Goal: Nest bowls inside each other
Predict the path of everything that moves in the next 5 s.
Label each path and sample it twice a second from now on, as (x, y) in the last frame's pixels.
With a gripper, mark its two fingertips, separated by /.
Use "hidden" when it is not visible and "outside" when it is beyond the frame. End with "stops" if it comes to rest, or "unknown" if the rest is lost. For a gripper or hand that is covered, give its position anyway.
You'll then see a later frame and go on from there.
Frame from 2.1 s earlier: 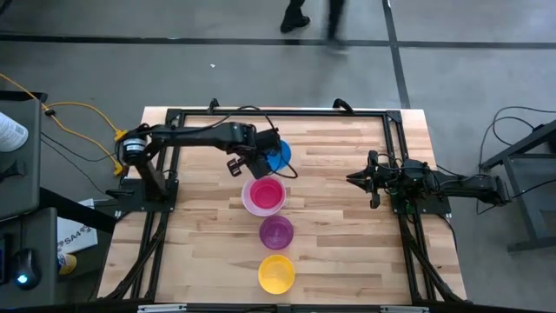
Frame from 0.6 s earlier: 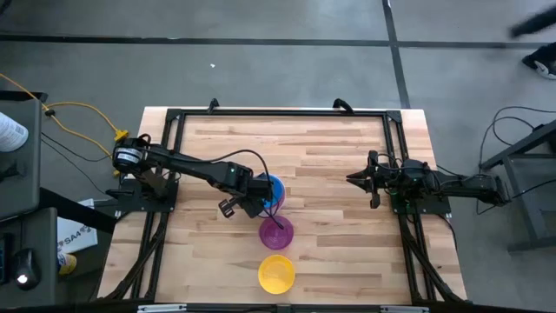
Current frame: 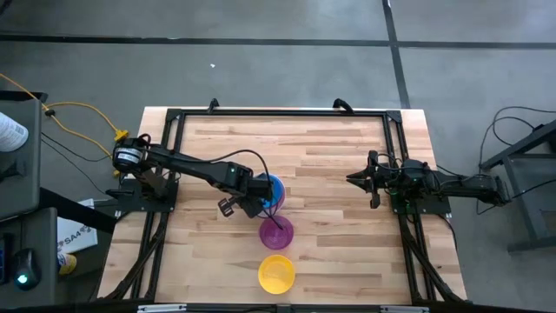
robot's left gripper: (253, 199)/(253, 199) (254, 198)/(254, 198) (255, 197)/(253, 198) (256, 192)/(254, 194) (258, 190)/(256, 192) (255, 188)/(253, 190) (246, 186)/(244, 189) (245, 201)/(242, 204) (240, 204)/(238, 207) (237, 204)/(236, 207) (234, 204)/(233, 207)

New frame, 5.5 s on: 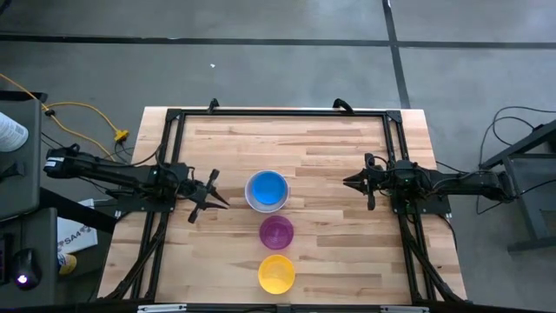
robot's left gripper: (230, 204)/(229, 207) (227, 204)/(226, 207) (225, 202)/(224, 205) (226, 192)/(225, 195) stops
robot's right gripper: (342, 183)/(342, 181) (342, 183)/(342, 181) (342, 183)/(342, 181) (342, 183)/(342, 181) (342, 183)/(342, 181) (342, 183)/(342, 181) (342, 183)/(342, 181) (342, 183)/(342, 181) (342, 183)/(342, 181) (342, 181)/(342, 179) (345, 172)/(345, 170)

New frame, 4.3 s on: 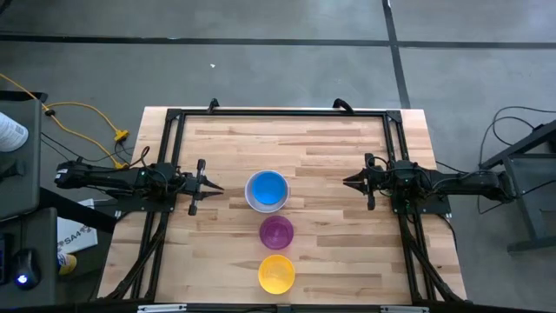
robot's right gripper: (342, 183)/(342, 181) (344, 174)/(344, 172) (340, 170)/(340, 168) (315, 177)/(315, 175) (298, 177)/(298, 175) (296, 183)/(295, 181) (287, 183)/(287, 181) (286, 182)/(286, 180) (285, 178)/(285, 175) (282, 188)/(282, 186) (281, 195)/(281, 193)

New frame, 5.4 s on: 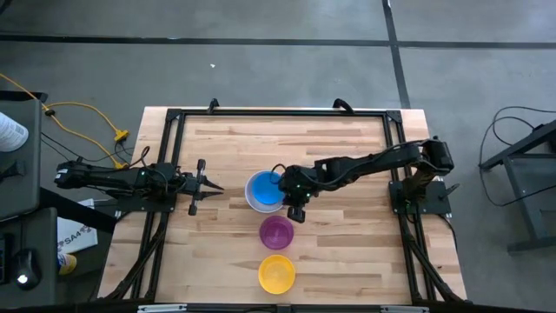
robot's right gripper: (282, 204)/(282, 203) (280, 213)/(280, 211) (281, 216)/(283, 209) (283, 222)/(285, 216) (284, 221)/(286, 215) (284, 222)/(287, 216) (285, 222)/(288, 216) (285, 225)/(287, 219) (284, 224)/(286, 218) (284, 223)/(286, 219) (283, 225)/(284, 223)

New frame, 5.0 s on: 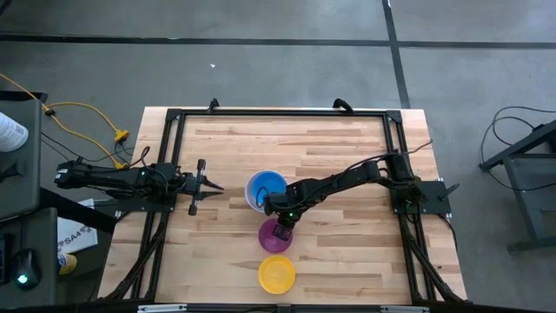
purple bowl: (275, 236) (276, 235) (276, 235) (277, 235) (275, 233) (273, 226) (273, 218) (273, 210) (270, 197) (266, 184) (262, 170)
robot's right gripper: (283, 225)/(284, 223) (282, 223)/(283, 222) (282, 223)/(283, 221) (283, 223)/(283, 222) (282, 222)/(282, 222) (276, 212)/(276, 212) (278, 201)/(278, 201) (275, 192)/(275, 192) (261, 181)/(261, 181) (261, 169)/(261, 169) (262, 153)/(262, 153)

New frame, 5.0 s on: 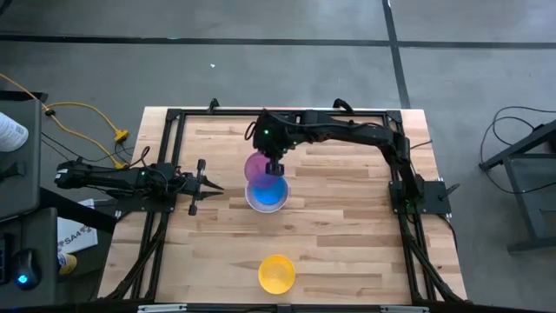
purple bowl: (262, 170) (265, 175) (268, 181) (271, 187) (270, 184) (269, 181) (268, 185) (267, 188) stops
robot's right gripper: (262, 153)/(262, 153) (269, 160)/(269, 160) (268, 168)/(268, 168) (270, 171)/(270, 171) (269, 164)/(269, 164) (277, 166)/(277, 166) (275, 173)/(275, 173) (274, 175)/(274, 175) (274, 175)/(274, 175) (272, 180)/(273, 179) (271, 181)/(272, 179)

